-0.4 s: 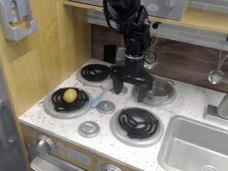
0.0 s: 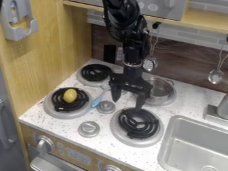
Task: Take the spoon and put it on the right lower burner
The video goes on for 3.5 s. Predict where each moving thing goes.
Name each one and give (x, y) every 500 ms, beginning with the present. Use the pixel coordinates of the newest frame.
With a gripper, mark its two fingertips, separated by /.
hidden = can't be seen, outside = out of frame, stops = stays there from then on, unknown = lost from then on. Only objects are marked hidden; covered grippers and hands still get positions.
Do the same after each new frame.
spoon with blue handle: (103, 93) (103, 93) (103, 93) (103, 93) (102, 93) (102, 90) (113, 88) (131, 104)
black robot gripper: (115, 102)/(137, 111) (105, 97)/(126, 103) (94, 92)/(114, 96) (91, 94)/(109, 97) (93, 96)/(107, 98) (98, 94)/(103, 96) (109, 92)/(114, 94) (127, 109)/(133, 111)

